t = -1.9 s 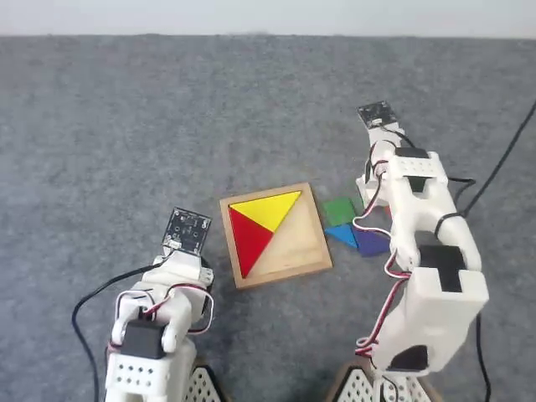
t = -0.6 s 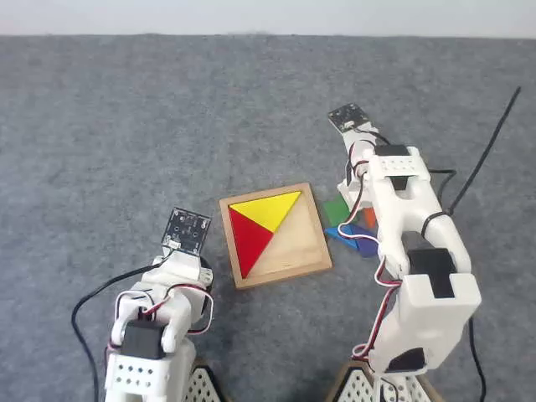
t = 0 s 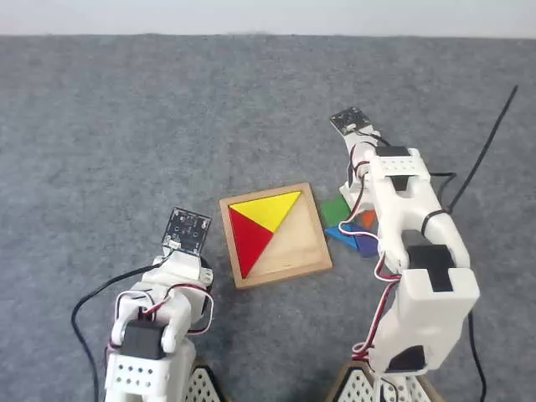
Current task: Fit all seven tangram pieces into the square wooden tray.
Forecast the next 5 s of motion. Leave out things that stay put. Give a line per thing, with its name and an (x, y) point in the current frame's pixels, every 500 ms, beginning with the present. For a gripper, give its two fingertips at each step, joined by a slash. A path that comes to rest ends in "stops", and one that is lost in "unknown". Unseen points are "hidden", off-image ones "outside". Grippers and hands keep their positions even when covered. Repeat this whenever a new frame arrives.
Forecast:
orange parallelogram: (369, 207) (362, 204) (303, 213) (302, 214) (301, 216) (301, 217) hidden hidden hidden (301, 217) (301, 217)
right gripper: (361, 207)/(379, 199) (353, 204)/(372, 199) (294, 214)/(312, 208) (293, 215)/(311, 208) (292, 215)/(310, 208) (293, 219)/(311, 211) (296, 225)/(313, 217) (299, 231)/(315, 223) (299, 232)/(314, 224) (302, 223)/(317, 216) (314, 214)/(329, 208)

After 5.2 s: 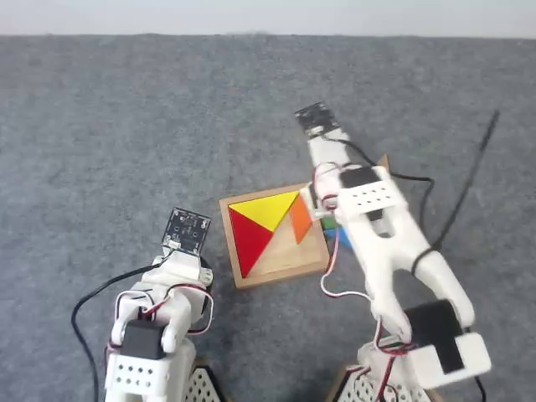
right gripper: (321, 210)/(336, 205) (366, 184)/(383, 181) (371, 171)/(391, 167) (372, 171)/(393, 166) (372, 171)/(393, 166) (373, 172)/(392, 165) (373, 171)/(391, 165) (373, 170)/(391, 166) (374, 169)/(390, 166) (372, 170)/(389, 167) (354, 175)/(370, 171)

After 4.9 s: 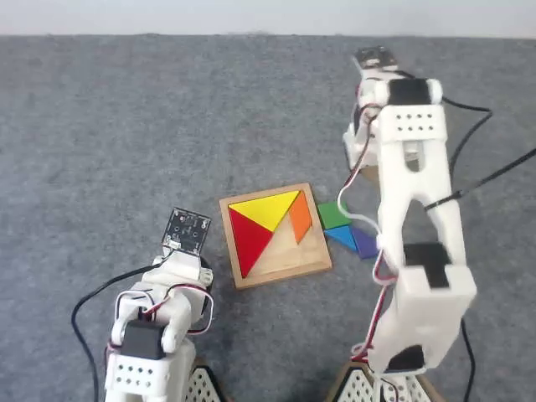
small tan triangle: (374, 171) hidden (286, 224) (282, 230) stops
right gripper: (365, 168)/(382, 165) (307, 203)/(324, 197) (277, 223)/(294, 218) (273, 230)/(290, 226) (276, 229)/(293, 226) (276, 229)/(293, 226) (279, 230)/(299, 226) (307, 224)/(325, 219) (334, 218)/(351, 212) (322, 222)/(338, 214) (320, 223)/(340, 213)

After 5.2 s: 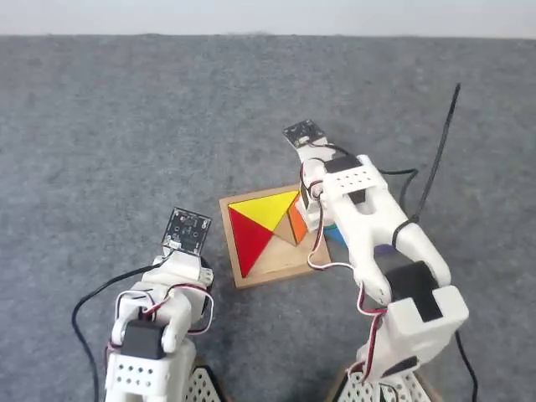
green square: (334, 214) hidden hidden hidden hidden hidden hidden (276, 255) (276, 255) (276, 255) (292, 245)
right gripper: (319, 223)/(340, 213) (327, 218)/(349, 209) (334, 214)/(358, 204) (332, 214)/(357, 203) (294, 230)/(315, 216) (270, 250)/(286, 231) (268, 265)/(281, 243) (268, 265)/(281, 243) (269, 265)/(281, 243) (270, 265)/(282, 242) (287, 250)/(302, 228)

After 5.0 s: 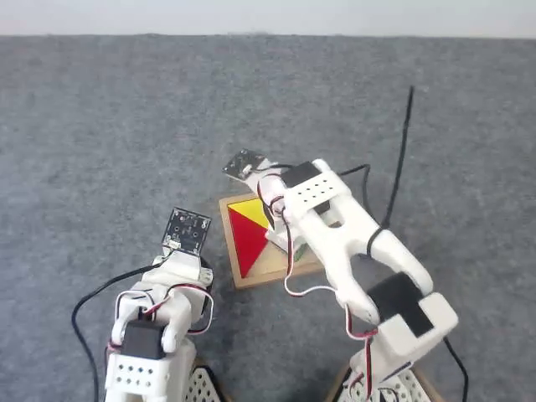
square wooden tray: (276, 236) (276, 236) (276, 236) (272, 235) (259, 235) (259, 236) (275, 240) (284, 245) stops
large red triangle: (249, 240) (249, 240) (249, 240) (245, 238) (232, 237) (232, 240) (250, 247) (257, 250) stops
large yellow triangle: (267, 209) (267, 209) (267, 209) (265, 209) (252, 209) (249, 210) (263, 214) (273, 218) stops
small tan triangle: hidden hidden (286, 229) (282, 229) (269, 229) (269, 229) (286, 231) (294, 237) hidden hidden (296, 239)
green square: (292, 245) (288, 250) (288, 250) (284, 250) (270, 250) (270, 249) (289, 251) (295, 258) (292, 260) stops
right gripper: (287, 250)/(302, 228) (275, 258)/(287, 241) (320, 230)/(332, 218) (304, 247)/(314, 236) (290, 251)/(300, 240) (296, 247)/(306, 237) (323, 245)/(333, 236) (325, 257)/(336, 248) (309, 261)/(319, 253) (303, 257)/(313, 248) (307, 248)/(317, 240)

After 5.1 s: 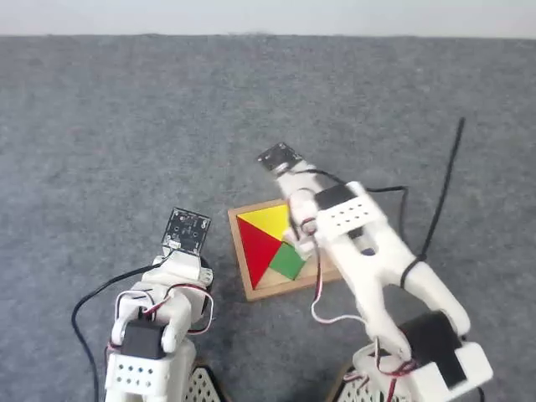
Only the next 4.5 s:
small blue triangle: hidden hidden hidden hidden (357, 236) (376, 233) (374, 233) stops
purple triangle: (374, 243) (374, 243) (374, 243) hidden hidden (395, 240) stops
right gripper: (307, 246)/(318, 238) (335, 238)/(348, 231) (351, 234)/(365, 226) (348, 234)/(362, 224) (350, 234)/(365, 221) (374, 229)/(388, 218) (376, 229)/(390, 219) (378, 230)/(392, 220) stops

